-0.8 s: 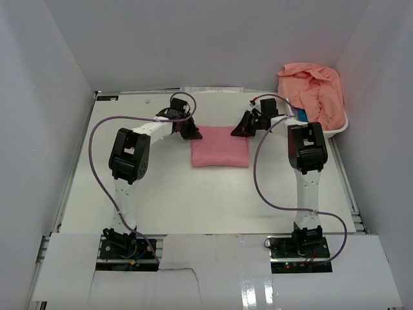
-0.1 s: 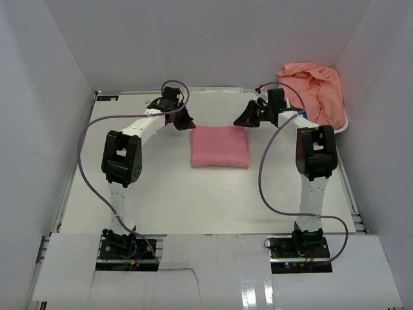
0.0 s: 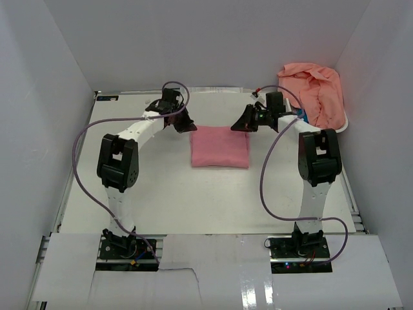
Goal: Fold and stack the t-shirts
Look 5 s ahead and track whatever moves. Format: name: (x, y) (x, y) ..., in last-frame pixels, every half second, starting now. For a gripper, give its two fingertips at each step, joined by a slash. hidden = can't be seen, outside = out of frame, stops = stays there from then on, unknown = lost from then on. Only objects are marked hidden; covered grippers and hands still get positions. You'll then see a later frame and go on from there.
folded pink t-shirt: (220, 147) (220, 147) (220, 148) (219, 148) (219, 148) (218, 149) (217, 149) (217, 149) (217, 149) (211, 144) (186, 132)
robot's left gripper: (197, 129)/(197, 129) (203, 148)/(203, 148) (213, 143)/(213, 143) (215, 150)/(215, 150) (213, 158)/(213, 158) (206, 156)/(206, 156) (187, 141)/(203, 134) (184, 144)/(199, 138) (187, 145)/(198, 140) (199, 139)/(199, 139) (161, 121)/(161, 121)
robot's right gripper: (231, 128)/(231, 128) (220, 160)/(220, 160) (219, 165)/(219, 165) (220, 159)/(220, 159) (225, 156)/(225, 156) (226, 155)/(226, 155) (229, 156)/(230, 157) (234, 149)/(236, 150) (238, 152)/(239, 152) stops

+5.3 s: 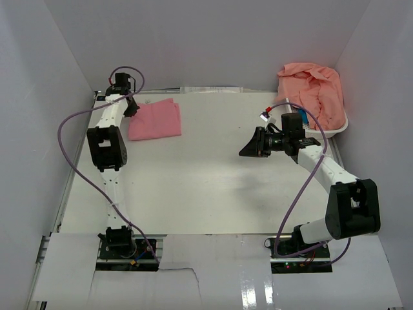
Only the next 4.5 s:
folded pink t-shirt: (156, 120) (125, 115) (125, 115) (125, 115) (125, 114) (125, 112) (121, 111) (117, 111) stops
robot's left gripper: (132, 116)/(132, 116) (98, 111)/(106, 104) (106, 81)/(115, 76) (117, 108)/(123, 103) (123, 116)/(129, 112) (125, 118)/(130, 114) (117, 118)/(122, 113) (118, 114)/(122, 109) (148, 91)/(162, 83) (149, 126)/(167, 122)
robot's right gripper: (239, 153)/(241, 153) (239, 152)/(241, 152) (239, 157)/(241, 158) (240, 157)/(241, 158) (240, 162)/(241, 163) (240, 162)/(241, 163) (244, 150)/(246, 150) (257, 124)/(271, 124) (260, 118)/(279, 118) (257, 126)/(276, 127)

